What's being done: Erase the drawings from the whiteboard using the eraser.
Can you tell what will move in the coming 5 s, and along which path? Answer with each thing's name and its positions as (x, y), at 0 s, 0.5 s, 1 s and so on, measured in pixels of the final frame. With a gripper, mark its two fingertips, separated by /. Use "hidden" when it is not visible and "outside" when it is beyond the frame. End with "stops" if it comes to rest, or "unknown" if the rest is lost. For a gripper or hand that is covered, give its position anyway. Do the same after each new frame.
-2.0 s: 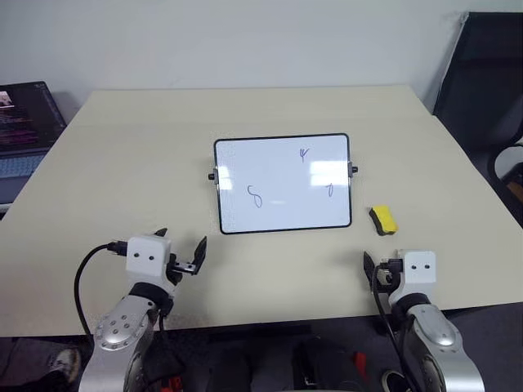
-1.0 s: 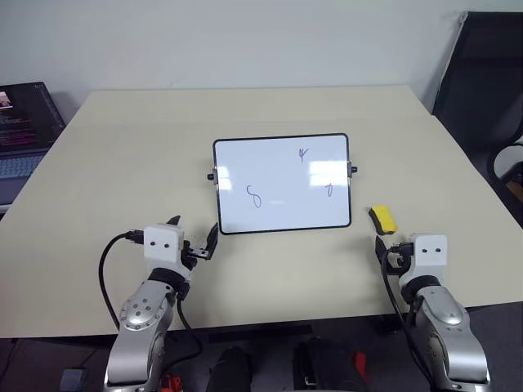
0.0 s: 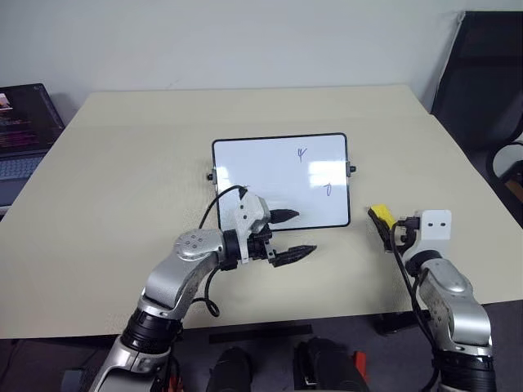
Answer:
yellow and black eraser: (383, 220) (383, 220) (383, 220) (383, 220) (383, 220) (383, 220) (383, 220) (383, 220) (383, 219) (372, 209) (345, 187)
left gripper: (299, 214)/(317, 246) (303, 220)/(317, 255) (301, 223)/(315, 257) (301, 222)/(316, 256) (302, 222)/(317, 256) (301, 222)/(316, 256) (301, 222)/(316, 256) (300, 222)/(315, 256) (300, 222)/(315, 256) (297, 214)/(314, 247) (288, 201)/(308, 231)
right gripper: (373, 216)/(410, 218) (369, 210)/(402, 207) (368, 214)/(400, 209) (366, 216)/(399, 208) (364, 217)/(396, 207) (362, 210)/(394, 202) (360, 212)/(391, 203) (362, 214)/(393, 204) (367, 212)/(391, 207) (359, 202)/(379, 200) (332, 184)/(353, 181)

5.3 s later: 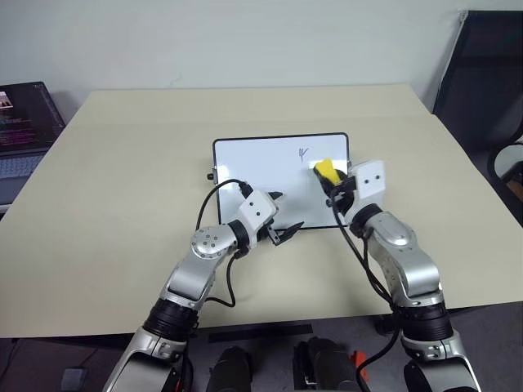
yellow and black eraser: (328, 174) (329, 187) (339, 198) (347, 202) (352, 193) (357, 185) (342, 169) (315, 148) (310, 148) (306, 151) (307, 157)
left gripper: (283, 194)/(304, 221) (283, 192)/(303, 221) (284, 192)/(305, 220) (284, 192)/(305, 220) (283, 192)/(303, 220) (281, 193)/(302, 220) (271, 184)/(294, 211) (257, 171)/(283, 194) stops
right gripper: (315, 172)/(337, 169) (318, 189)/(337, 182) (330, 202)/(348, 194) (337, 204)/(356, 197) (341, 194)/(361, 188) (345, 184)/(366, 178) (331, 169)/(351, 163) (306, 150)/(324, 144) (302, 151)/(319, 144) (297, 154)/(315, 147) (299, 160)/(315, 152)

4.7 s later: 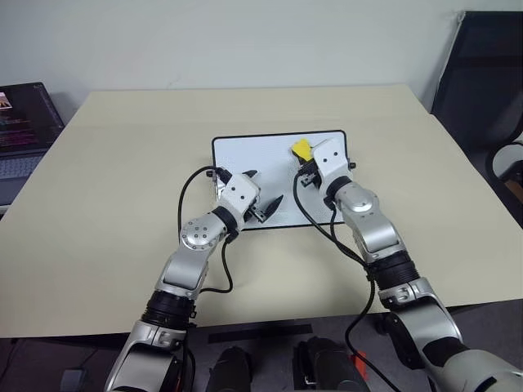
yellow and black eraser: (304, 152) (309, 160) (314, 163) (318, 163) (311, 160) (307, 154) (311, 172) (312, 163) (310, 153) (310, 159) (314, 167)
right gripper: (296, 155)/(313, 148) (301, 163)/(317, 155) (305, 164)/(322, 157) (307, 163)/(326, 156) (302, 163)/(320, 154) (299, 157)/(316, 149) (303, 175)/(320, 167) (304, 166)/(321, 159) (302, 156)/(319, 148) (303, 163)/(319, 155) (306, 171)/(323, 163)

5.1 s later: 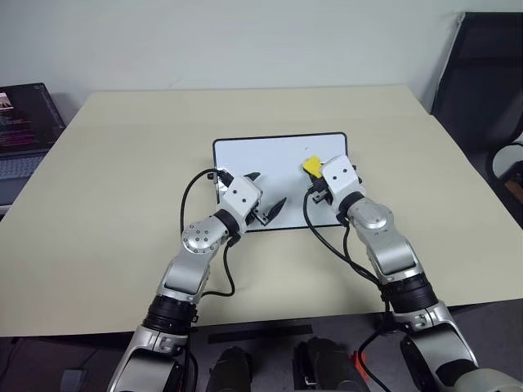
yellow and black eraser: (315, 168) (304, 152) (305, 157) (311, 168) (326, 178) (309, 177) (278, 166) (266, 178) (257, 189) (266, 197) (271, 200)
left gripper: (261, 172)/(287, 197) (261, 173)/(287, 198) (260, 173)/(285, 198) (257, 172)/(284, 197) (251, 179)/(279, 202) (226, 206)/(257, 224) (221, 206)/(254, 223) (210, 204)/(243, 220) (199, 202)/(234, 217) (197, 199)/(231, 214) (197, 199)/(231, 213)
right gripper: (307, 172)/(324, 164) (297, 156)/(313, 148) (298, 161)/(314, 153) (303, 171)/(320, 163) (314, 178)/(333, 171) (296, 178)/(314, 169) (266, 167)/(283, 158) (257, 181)/(271, 170) (250, 194)/(263, 181) (259, 202)/(271, 190) (265, 205)/(277, 192)

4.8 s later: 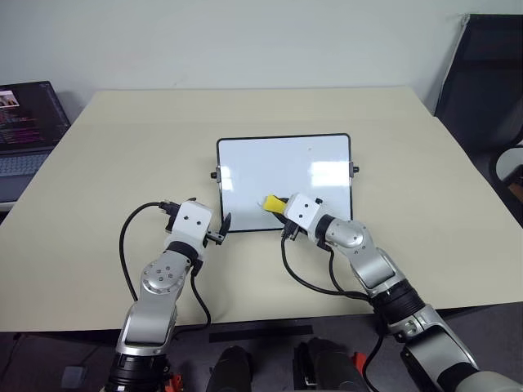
yellow and black eraser: (277, 206) (263, 192) (266, 198) (270, 208) (290, 200) (309, 194) (354, 187) (397, 204) (401, 212) (398, 214) (393, 217)
left gripper: (196, 198)/(230, 212) (198, 200)/(231, 215) (192, 198)/(226, 213) (191, 197)/(225, 212) (195, 200)/(227, 214) (211, 202)/(243, 218) (256, 198)/(283, 222) (294, 205)/(312, 238) (302, 211)/(316, 247) (300, 213)/(314, 249) (298, 214)/(311, 249)
right gripper: (270, 211)/(283, 198) (257, 197)/(269, 185) (260, 204)/(272, 190) (264, 214)/(276, 200) (283, 205)/(296, 193) (301, 197)/(315, 186) (344, 188)/(361, 178) (385, 204)/(404, 197) (388, 208)/(409, 203) (384, 207)/(406, 203) (378, 207)/(406, 202)

